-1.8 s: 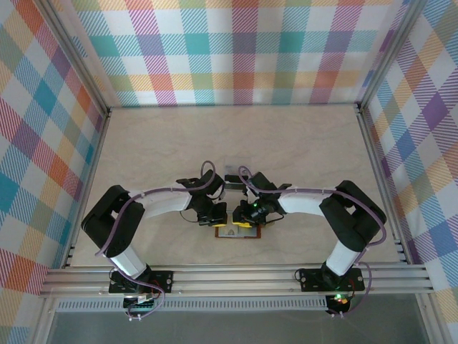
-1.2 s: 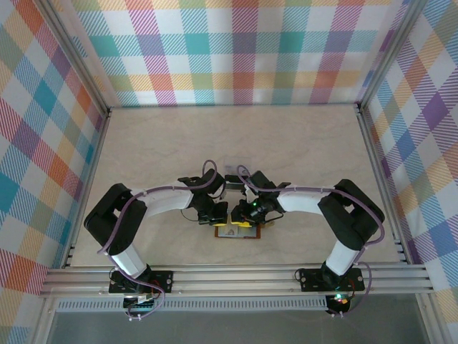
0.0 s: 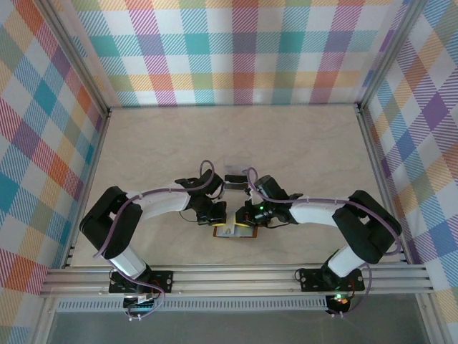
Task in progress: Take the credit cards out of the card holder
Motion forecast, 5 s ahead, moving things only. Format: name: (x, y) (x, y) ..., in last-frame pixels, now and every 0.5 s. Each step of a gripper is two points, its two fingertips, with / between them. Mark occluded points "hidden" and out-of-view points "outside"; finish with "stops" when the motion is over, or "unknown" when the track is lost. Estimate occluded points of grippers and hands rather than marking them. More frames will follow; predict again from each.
white card with grey print: (229, 223) (234, 222) (237, 214) (240, 206) (242, 195) (238, 176) (236, 166) (237, 168) stops
robot's left gripper: (223, 223)/(224, 223) (224, 224)/(224, 224) (225, 224)/(225, 224) (223, 224)/(224, 224) (216, 221)/(218, 220) (204, 224)/(208, 224) stops
robot's right gripper: (234, 222)/(234, 222) (240, 220)/(241, 220) (238, 221)/(239, 221) (245, 217)/(245, 217) (247, 193)/(247, 193) (242, 169)/(242, 169) (238, 164)/(238, 164) (240, 169)/(240, 169) stops

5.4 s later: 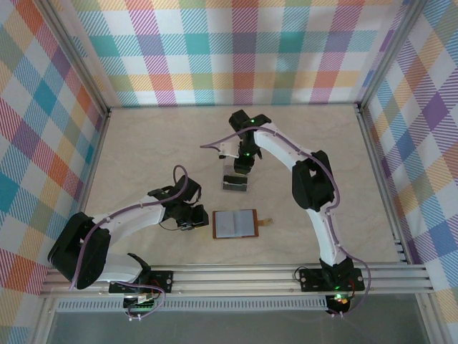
robot's left gripper: (202, 224)/(206, 223) (209, 224)/(210, 223) (215, 225)/(215, 225) (216, 225)/(217, 225) (216, 225)/(217, 225) (216, 225)/(216, 225) (216, 225)/(216, 225) (215, 225)/(215, 224) (222, 224)/(222, 224) stops
robot's right gripper: (240, 171)/(241, 162) (240, 158)/(246, 149) (239, 179)/(245, 179) (222, 211)/(226, 212) (222, 224)/(227, 225) (228, 224)/(240, 224) (236, 225)/(251, 223) (248, 224)/(264, 222) (239, 222)/(245, 222) (228, 222)/(236, 223) (229, 223)/(237, 224)

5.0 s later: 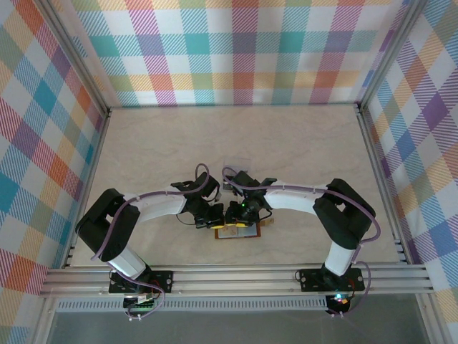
white card with pink blossoms: (229, 224) (228, 224) (228, 224) (231, 224) (233, 224) (233, 224) (233, 224) (233, 224) (233, 223) (235, 223) (245, 222)
robot's right gripper: (229, 223)/(237, 224) (230, 220)/(238, 221) (226, 221)/(233, 222) (231, 221)/(238, 222) (232, 218)/(239, 219) (235, 220)/(241, 222) (236, 221)/(243, 222) (235, 221)/(240, 223) (237, 219)/(238, 220) (242, 222)/(242, 222) (251, 217)/(251, 218)

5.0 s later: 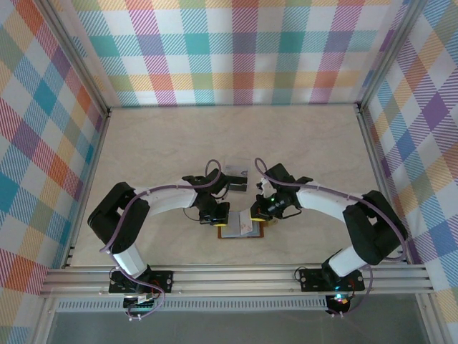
white card with pink blossoms: (245, 222) (248, 213) (253, 200) (253, 183) (245, 171) (238, 161) stops
robot's left gripper: (224, 224)/(224, 224) (218, 224)/(218, 223) (213, 221)/(213, 221) (205, 226)/(206, 226) stops
robot's right gripper: (251, 217)/(252, 217) (252, 208)/(252, 208) (255, 194)/(255, 193) (255, 180)/(255, 180) (242, 156)/(242, 156) (240, 157)/(240, 157) (239, 160)/(239, 160) (237, 158)/(238, 153) (236, 150)/(237, 143) (236, 149)/(238, 141) (235, 155)/(237, 148)

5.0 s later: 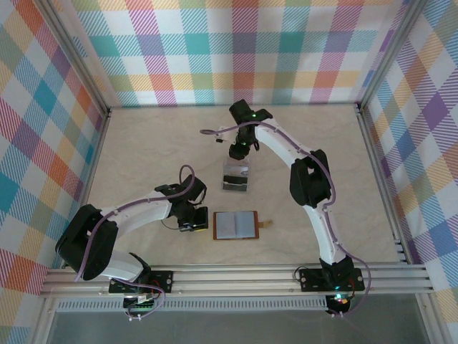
robot's left gripper: (204, 227)/(205, 227) (209, 225)/(209, 225) (214, 226)/(214, 226) (214, 227)/(214, 227) (214, 227)/(214, 227) (214, 228)/(214, 228) (214, 228)/(214, 228) (214, 228)/(214, 228) (213, 229)/(213, 229) (214, 225)/(214, 225) (217, 226)/(217, 226)
robot's right gripper: (235, 155)/(237, 148) (234, 148)/(239, 143) (237, 168)/(239, 168) (231, 196)/(233, 197) (219, 216)/(222, 216) (218, 225)/(221, 226) (220, 227)/(226, 227) (228, 226)/(242, 224) (241, 225)/(256, 222) (243, 222)/(254, 220) (230, 222)/(233, 223)

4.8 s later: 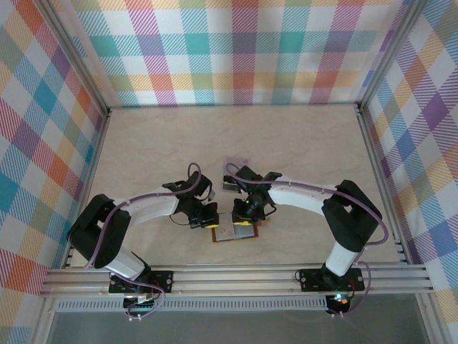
white card with reddish print: (226, 226) (226, 226) (227, 226) (230, 226) (230, 226) (230, 226) (230, 226) (229, 226) (233, 224) (241, 209) (237, 193)
robot's left gripper: (217, 225)/(217, 225) (216, 226)/(216, 226) (214, 226)/(214, 226) (213, 224)/(213, 224) (221, 229)/(221, 229) (220, 231)/(220, 231) (220, 231)/(220, 231) (221, 231)/(221, 231) (220, 231)/(221, 231) (213, 225)/(214, 225) (203, 223)/(203, 223)
robot's right gripper: (235, 223)/(240, 223) (229, 224)/(232, 225) (230, 224)/(235, 225) (230, 224)/(237, 225) (233, 224)/(239, 225) (232, 224)/(238, 225) (232, 227)/(238, 227) (230, 225)/(234, 225) (237, 225)/(238, 225) (248, 214)/(248, 214) (238, 188)/(238, 187)

